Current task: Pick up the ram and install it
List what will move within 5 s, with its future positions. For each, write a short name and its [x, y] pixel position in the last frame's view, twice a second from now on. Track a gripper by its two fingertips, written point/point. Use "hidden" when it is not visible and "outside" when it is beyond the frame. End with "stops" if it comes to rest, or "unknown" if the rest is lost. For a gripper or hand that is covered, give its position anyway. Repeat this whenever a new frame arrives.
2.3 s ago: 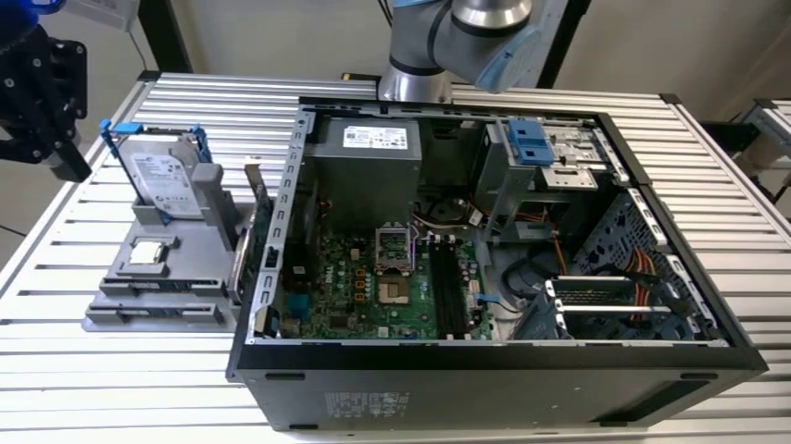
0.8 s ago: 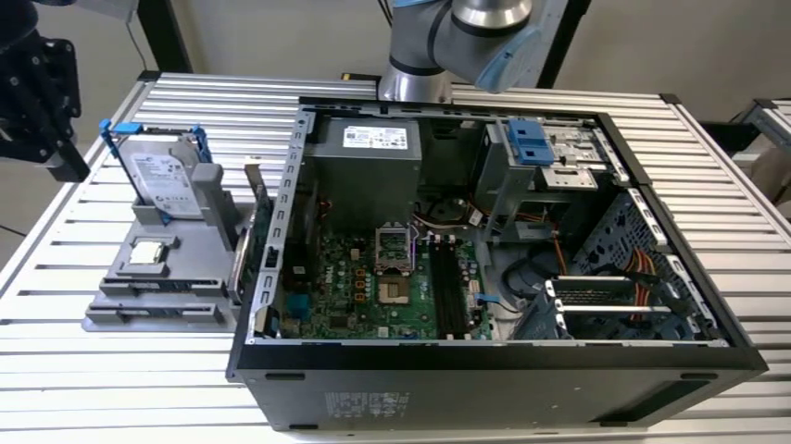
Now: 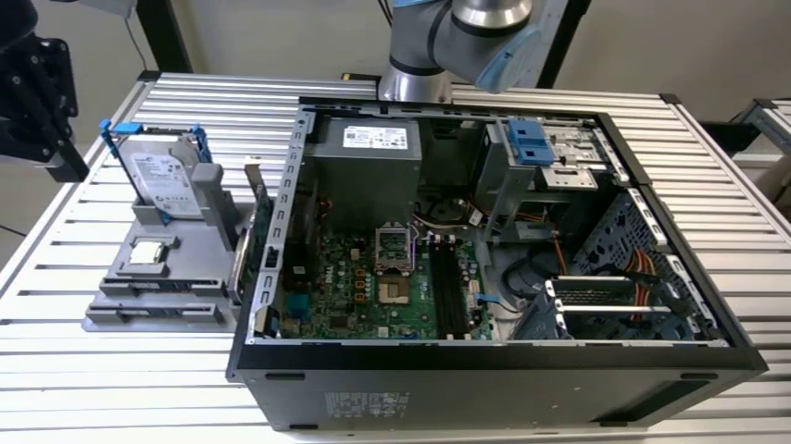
gripper: [75, 175]/[75, 175] [75, 175]/[75, 175] [76, 175]/[76, 175] [78, 175]/[78, 175] [81, 176]/[81, 176] [81, 176]/[81, 176] [81, 176]/[81, 176] [88, 137]/[58, 199] [89, 131]/[55, 203] stops

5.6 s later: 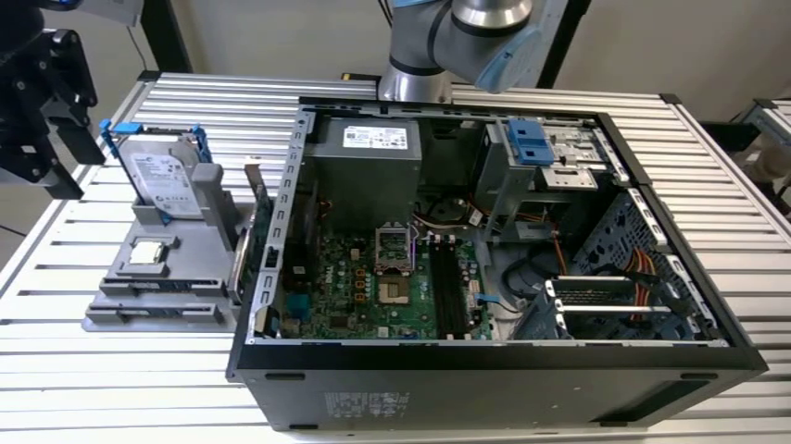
gripper: [97, 133]/[51, 205] [99, 136]/[53, 208] [100, 138]/[55, 210] [102, 141]/[57, 213] [103, 145]/[59, 217] [104, 148]/[60, 220] [105, 151]/[62, 223] [105, 152]/[64, 224] stops

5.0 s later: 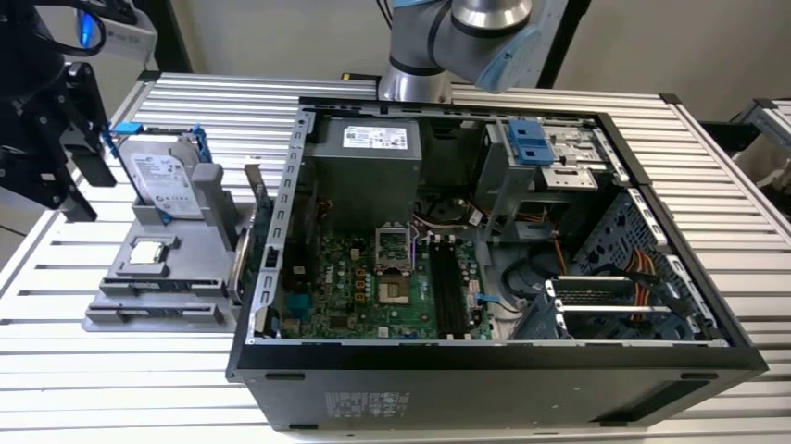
gripper: [108, 157]/[67, 229] [109, 159]/[69, 231] [110, 161]/[71, 233] [111, 164]/[72, 235] [113, 167]/[75, 238] [115, 170]/[77, 241] [117, 172]/[79, 244] [118, 175]/[81, 246] [120, 178]/[83, 249] stops

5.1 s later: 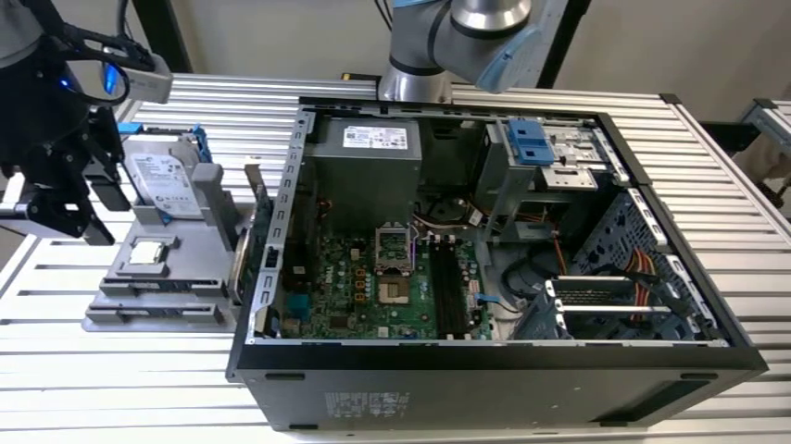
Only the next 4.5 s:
gripper: [123, 183]/[87, 254] [123, 185]/[88, 255] [124, 186]/[89, 257] [125, 188]/[90, 259] [126, 190]/[91, 261] [127, 192]/[93, 263] [128, 194]/[95, 265] [130, 197]/[97, 267] [131, 200]/[99, 270] [133, 203]/[101, 272]

